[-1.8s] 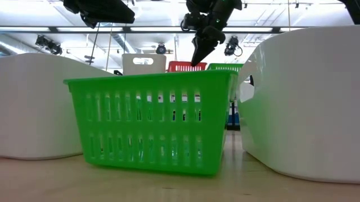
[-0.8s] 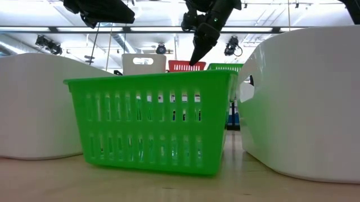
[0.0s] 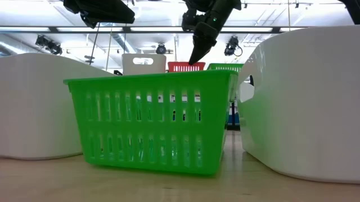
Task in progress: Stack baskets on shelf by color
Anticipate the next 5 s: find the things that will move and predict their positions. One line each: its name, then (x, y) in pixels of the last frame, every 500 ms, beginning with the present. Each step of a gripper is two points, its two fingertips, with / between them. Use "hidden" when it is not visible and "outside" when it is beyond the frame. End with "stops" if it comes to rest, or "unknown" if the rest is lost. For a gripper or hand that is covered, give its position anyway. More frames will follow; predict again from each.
robot's right gripper: (190, 64)/(190, 65) (190, 65)/(190, 65) (192, 66)/(192, 66) (195, 67)/(195, 68) (193, 67)/(193, 67) (194, 67)/(194, 67) (196, 68)/(194, 68) (195, 67)/(193, 67) (196, 67)/(193, 67) (194, 65)/(192, 64) (201, 37)/(198, 37)

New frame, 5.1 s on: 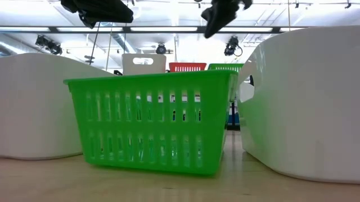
white plastic bin: (49, 107) (49, 107) (49, 107) (49, 107) (54, 101) (55, 104) (56, 106) (80, 107) (123, 39) (159, 10) (159, 10)
green slotted basket: (154, 121) (154, 121) (154, 121) (154, 121) (172, 121) (189, 121) (199, 121) (199, 121) (195, 121) stops
white plastic bin: (318, 105) (318, 105) (318, 105) (318, 105) (325, 105) (334, 105) (338, 105) stops
robot's left gripper: (133, 20)/(133, 15) (107, 33)/(105, 24) (80, 27)/(82, 10) (119, 50)/(131, 37) (133, 82)/(152, 72) (137, 73)/(158, 61) (122, 106)/(141, 101) (125, 111)/(126, 111) (136, 16)/(136, 16) outside outside
robot's right gripper: (208, 36)/(206, 38) (232, 44)/(226, 47) (273, 83)/(263, 87) (282, 89)/(273, 91) (310, 85)/(299, 88) (312, 69)/(300, 73) (309, 51)/(299, 55) (304, 51)/(293, 55) (307, 52)/(296, 56) (306, 54)/(295, 57) (306, 86)/(295, 88)

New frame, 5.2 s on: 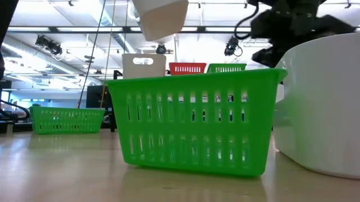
white plastic bin: (159, 10) (150, 21) (143, 45) (143, 48) (142, 53) (141, 58) (140, 62) stops
robot's left gripper: outside (150, 16)/(150, 16) (143, 38)/(143, 38) (142, 41)/(142, 41) (136, 54)/(135, 53) (139, 48)/(139, 47) (143, 47)/(144, 46) (140, 47)/(141, 45) (144, 58)/(144, 56) stops
robot's right gripper: (283, 89)/(274, 91) (237, 79)/(233, 80) (231, 81)/(229, 81) (219, 75)/(218, 75) stops

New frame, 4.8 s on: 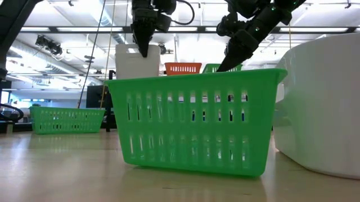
green slotted basket: (195, 121) (195, 121) (195, 121) (195, 121) (195, 121) (195, 121) (195, 121) (195, 121) (196, 121) (202, 122) (208, 122)
robot's left gripper: (144, 57)/(145, 56) (143, 53)/(143, 52) (140, 31)/(140, 29) (136, 4)/(135, 1) (117, 19)/(115, 16) (139, 39)/(138, 36) (170, 15)/(169, 12) (170, 2)/outside outside (143, 43)/(105, 21) (166, 85)/(146, 85)
robot's right gripper: (217, 73)/(217, 74) (217, 73)/(217, 74) (215, 71)/(215, 72) (215, 65)/(214, 68) (217, 56)/(215, 60) (256, 27)/(249, 34) outside/(354, 20) outside outside/(330, 4) (341, 0)/(318, 12) (344, 0)/(320, 12)

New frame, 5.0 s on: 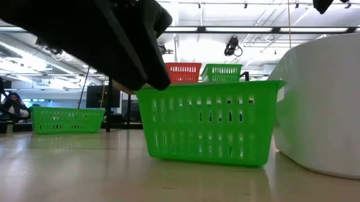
green slotted basket: (208, 122) (213, 122) (217, 122) (224, 120) (239, 109) (254, 98) (260, 92) (262, 89) (251, 83) (246, 81) (237, 40)
robot's left gripper: (166, 85)/(146, 85) (193, 99)/(186, 102) (205, 88)/(201, 91) (204, 99)/(202, 103) (217, 115)/(217, 116) (232, 70)/(233, 70) (238, 59)/(238, 59) (241, 52)/(241, 52) (242, 50)/(242, 50) (224, 4)/(226, 2) outside
robot's right gripper: (344, 0)/(320, 12) outside/(319, 10) outside/(324, 6) outside/(321, 3) outside/(321, 4) (303, 15)/(289, 21) (285, 39)/(275, 46) (275, 52)/(268, 57) (279, 66)/(278, 67) (279, 72)/(278, 72) (264, 34)/(263, 34)

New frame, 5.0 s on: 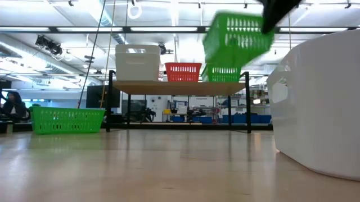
green slotted basket: (237, 40) (230, 42) (222, 44) (216, 47) (218, 55) (219, 62) (220, 66) (220, 69) stops
robot's left gripper: outside outside outside outside outside outside outside outside (136, 1)/outside stops
robot's right gripper: (264, 34)/(263, 34) (234, 8)/(234, 8) (232, 36)/(231, 36) (228, 42)/(228, 42) (232, 56)/(231, 56) (232, 57)/(231, 57) (231, 55)/(230, 56) (242, 48)/(238, 50) (261, 16)/(254, 22) outside/(317, 6) outside

